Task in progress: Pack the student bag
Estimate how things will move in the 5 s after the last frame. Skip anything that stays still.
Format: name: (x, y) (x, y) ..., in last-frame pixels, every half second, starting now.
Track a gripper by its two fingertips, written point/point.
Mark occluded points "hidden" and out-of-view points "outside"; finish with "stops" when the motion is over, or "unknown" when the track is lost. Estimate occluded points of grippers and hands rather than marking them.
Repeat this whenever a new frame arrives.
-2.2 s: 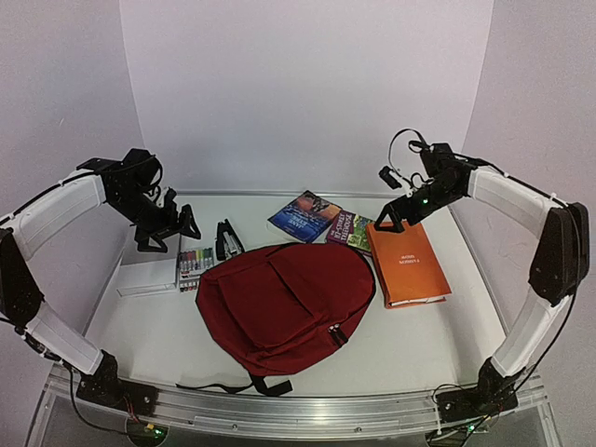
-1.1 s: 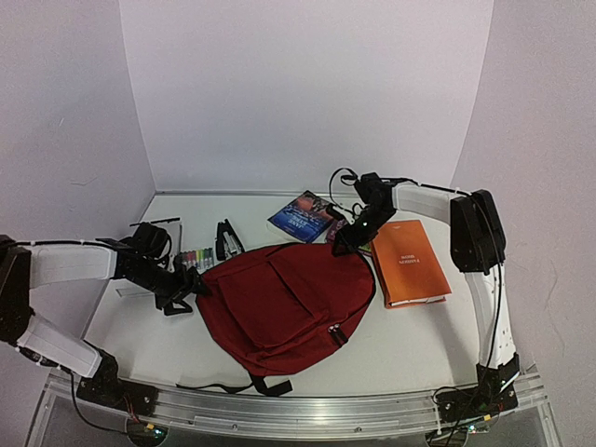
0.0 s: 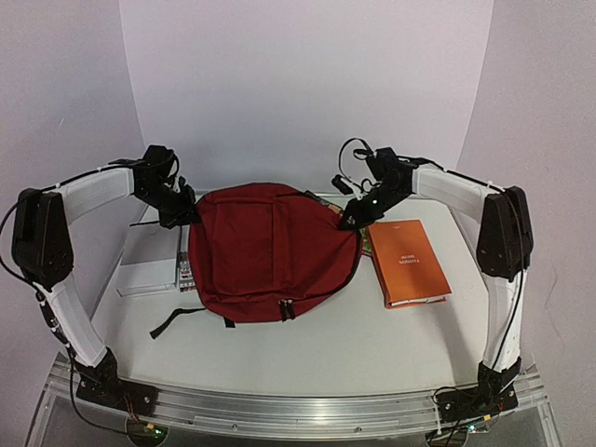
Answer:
red backpack: (269, 252) (261, 264) (259, 266) (259, 266) (259, 266) (259, 266) (259, 266) (257, 262) (253, 261) stops
robot's left gripper: (199, 221)/(199, 221) (180, 229)/(196, 219) (169, 257)/(192, 242) (171, 280)/(192, 266) (171, 281)/(192, 268) (170, 281)/(191, 267) (176, 291)/(187, 285) (180, 279)/(180, 279) (171, 249)/(183, 244) (204, 246)/(226, 244) (258, 292)/(276, 302)
robot's right gripper: (341, 228)/(341, 228) (337, 231)/(355, 223) (313, 267)/(329, 256) (278, 304)/(291, 297) (280, 311)/(290, 306) (284, 310)/(288, 308) (288, 307)/(288, 307) (321, 289)/(321, 289) (332, 287)/(332, 287) (307, 285)/(307, 285) (309, 288)/(309, 288)

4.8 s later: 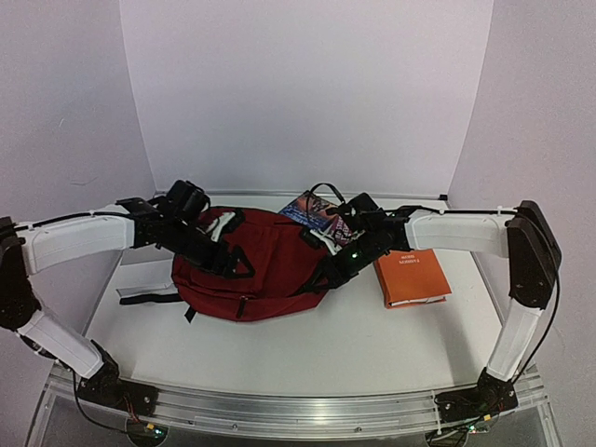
red backpack: (250, 264) (250, 264) (252, 269) (261, 260) (278, 227) (288, 252) (286, 258) (286, 262) (283, 265) (278, 270) (273, 275)
robot's left gripper: (234, 271)/(254, 275) (278, 296)/(290, 306) (269, 303)/(269, 303) (253, 282)/(253, 282) (248, 146)/(248, 146) (216, 247)/(232, 261) (261, 272)/(278, 285) (289, 284)/(298, 292) (275, 291)/(276, 291) (251, 286)/(264, 300) (282, 280)/(296, 295)
robot's right gripper: (307, 288)/(307, 288) (309, 288)/(309, 288) (332, 280)/(332, 280) (353, 252)/(353, 252) (349, 156)/(349, 156) (329, 269)/(329, 269) (315, 275)/(315, 275) (315, 273)/(315, 273) (337, 268)/(337, 268) (336, 274)/(336, 274) (327, 272)/(327, 272)

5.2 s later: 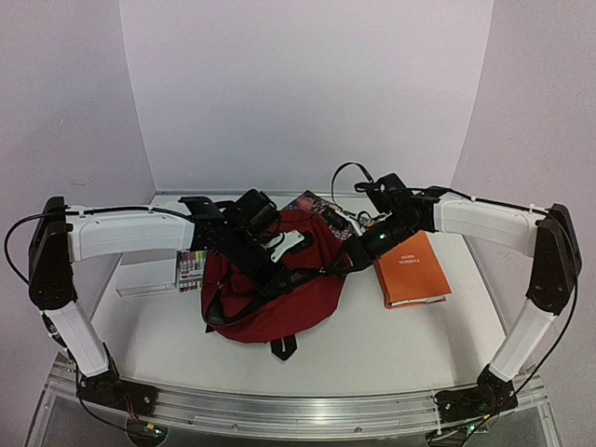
red backpack: (271, 277) (267, 277) (266, 275) (280, 286) (275, 291) stops
robot's left gripper: (290, 290)/(291, 291) (275, 288)/(276, 288) (261, 275)/(264, 278) (270, 279)/(287, 297) (304, 287)/(322, 301) (323, 324)/(339, 339) (325, 347)/(325, 347) (324, 350)/(324, 350) (288, 308)/(307, 325) (267, 329)/(279, 348) (276, 329)/(277, 330)
robot's right gripper: (329, 271)/(329, 271) (341, 273)/(341, 273) (332, 259)/(332, 259) (337, 273)/(337, 273) (343, 289)/(343, 289) (350, 313)/(350, 313) (352, 318)/(352, 318) (352, 292)/(352, 292) (351, 283)/(353, 283) (350, 268)/(362, 265) (351, 266)/(363, 263)

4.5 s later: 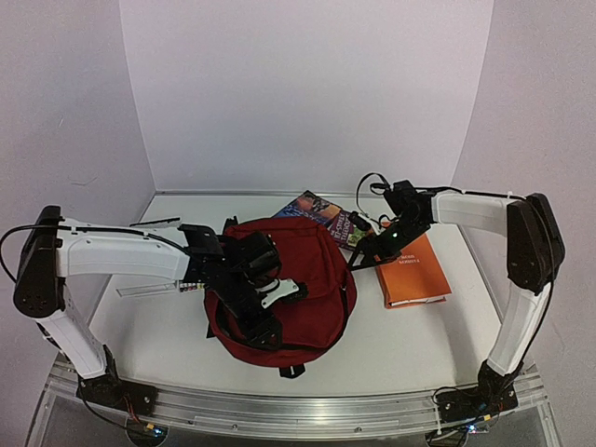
red backpack: (279, 291) (279, 291) (278, 290) (277, 289) (277, 289) (277, 289) (277, 289) (284, 285) (289, 283) (285, 281) (283, 279)
robot's left gripper: (267, 329)/(279, 348) (276, 329)/(277, 330) (257, 249)/(258, 250) (258, 247)/(260, 247) (251, 245)/(266, 247) (228, 258)/(260, 266) (223, 277)/(241, 282) (217, 251)/(217, 251) (234, 263)/(259, 260) (237, 273)/(237, 273) (212, 252)/(244, 245)
robot's right gripper: (350, 268)/(362, 265) (351, 266)/(363, 263) (348, 260)/(361, 255) (337, 249)/(349, 244) (312, 262)/(330, 255) (315, 264)/(331, 260) (317, 269)/(329, 266) (333, 249)/(333, 249) (335, 251)/(335, 251) (332, 257)/(332, 257) (335, 228)/(355, 223)

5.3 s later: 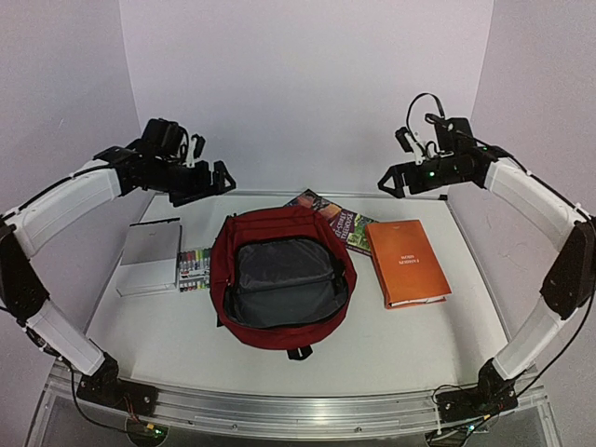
thick orange book: (407, 263) (407, 263) (407, 263) (398, 266) (400, 250) (372, 205) (352, 181) (342, 193) (333, 202) (326, 200) (309, 163)
robot's left gripper: (202, 195)/(234, 186) (257, 229)/(287, 222) (288, 240)/(317, 234) (289, 237)/(318, 231) (291, 219)/(320, 212) (266, 205)/(294, 192) (229, 180)/(250, 156) (260, 187)/(268, 155) (294, 212)/(297, 178) (298, 195)/(298, 186) (277, 158)/(277, 151)
robot's right gripper: (380, 186)/(406, 180) (430, 248)/(451, 248) (421, 262)/(435, 270) (415, 263)/(419, 271) (422, 243)/(423, 245) (397, 203)/(399, 202) (379, 190)/(381, 185) (381, 198)/(382, 194) (375, 204)/(376, 200) (369, 217)/(380, 179) (373, 172)/(402, 141)

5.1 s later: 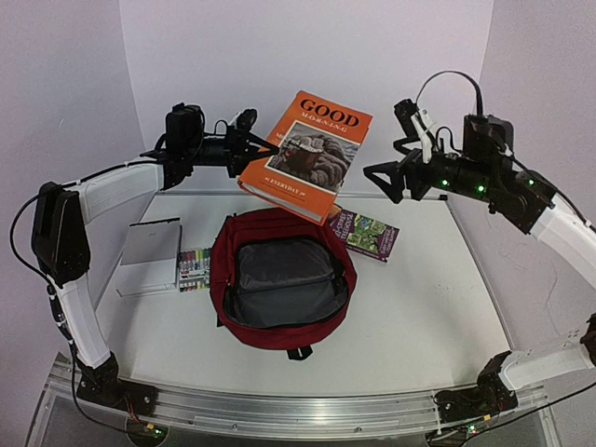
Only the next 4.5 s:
red backpack: (282, 278) (282, 278) (282, 278) (282, 278) (282, 278) (282, 278) (282, 278) (282, 278) (299, 274) (313, 269)
thick orange book: (306, 157) (313, 158) (319, 171) (358, 194) (384, 229) (399, 244) (402, 252) (402, 257) (407, 259) (409, 235)
robot's left gripper: (278, 156)/(278, 150) (282, 155)/(282, 150) (294, 167)/(294, 159) (263, 211)/(282, 204) (268, 277)/(285, 290) (289, 293)/(291, 296) (319, 264)/(330, 271) (267, 279)/(278, 293) (291, 276)/(291, 277) (317, 262)/(318, 262)
robot's right gripper: (367, 170)/(395, 146) (359, 169)/(370, 189) (354, 166)/(357, 178) (387, 193)/(387, 196) (413, 224)/(413, 225) (424, 240)/(425, 242) (427, 245)/(428, 246) (427, 250)/(428, 251) (429, 264)/(430, 265) (438, 221)/(439, 223)

